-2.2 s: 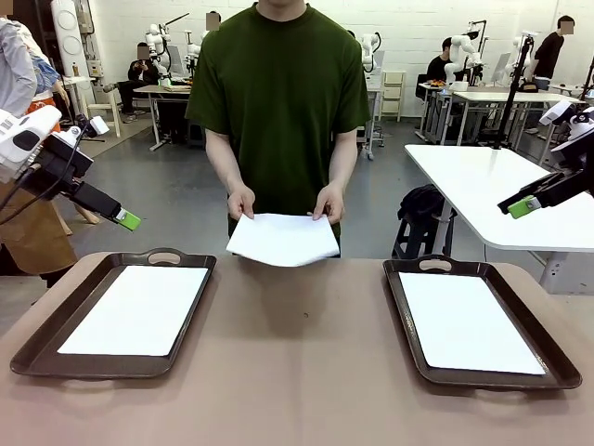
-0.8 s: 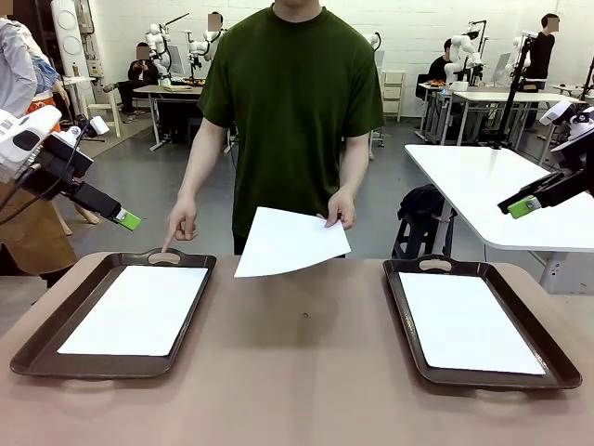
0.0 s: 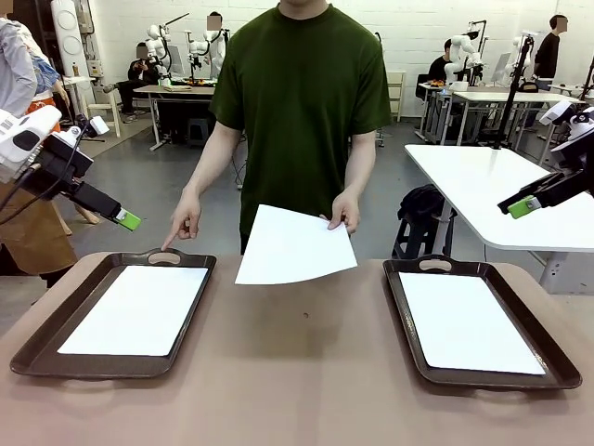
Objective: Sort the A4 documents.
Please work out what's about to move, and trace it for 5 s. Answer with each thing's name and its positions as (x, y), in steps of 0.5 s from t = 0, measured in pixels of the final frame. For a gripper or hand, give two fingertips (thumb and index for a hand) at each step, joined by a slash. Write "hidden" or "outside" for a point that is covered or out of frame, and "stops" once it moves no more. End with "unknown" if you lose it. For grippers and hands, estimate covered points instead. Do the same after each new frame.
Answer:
hand on the right: (329, 229)/(338, 230) (333, 225)/(342, 226) (332, 222)/(341, 224) (329, 221)/(338, 223) (326, 222)/(336, 224) (327, 222)/(336, 224) (327, 222)/(336, 223) (327, 221)/(337, 223) (327, 220)/(337, 222) (327, 219)/(336, 221) (339, 222)/(340, 228)
robot's left gripper: (137, 226)/(124, 220) (142, 228)/(128, 226) (180, 221)/(170, 233) (219, 223)/(210, 240) (241, 222)/(234, 242) (255, 225)/(249, 248) (267, 229)/(260, 256) (273, 232)/(269, 248) (273, 236)/(272, 241) stops

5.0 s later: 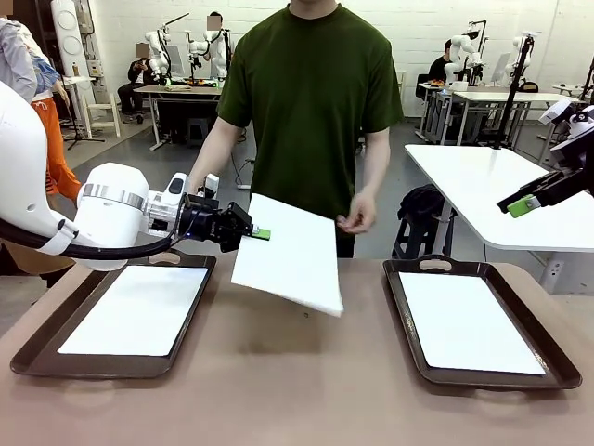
white A4 sheet: (291, 251) (271, 259) (275, 259) (253, 267) (214, 278) (169, 289) (144, 298) (136, 301) (133, 305) (134, 308) (135, 309)
hand on the left: (194, 240)/(164, 256) (194, 239)/(164, 255) (195, 239)/(165, 254) (196, 238)/(165, 252) (196, 237)/(167, 251) (197, 238)/(169, 249) (198, 239)/(172, 248) (198, 237)/(169, 250) (233, 241)/(218, 250) (250, 248)/(242, 252) (252, 252)/(245, 255)
hand on the right: (339, 222)/(340, 228) (348, 255)/(355, 257) (353, 255)/(359, 259) stops
robot's left gripper: (271, 238)/(271, 238) (272, 240)/(272, 240) (272, 240)/(272, 240) (263, 244)/(263, 244) (206, 255)/(206, 255) (164, 268)/(164, 268) (139, 279)/(138, 279) (133, 278)/(123, 282) (133, 274)/(110, 282) (127, 269)/(99, 277) (125, 267)/(97, 275)

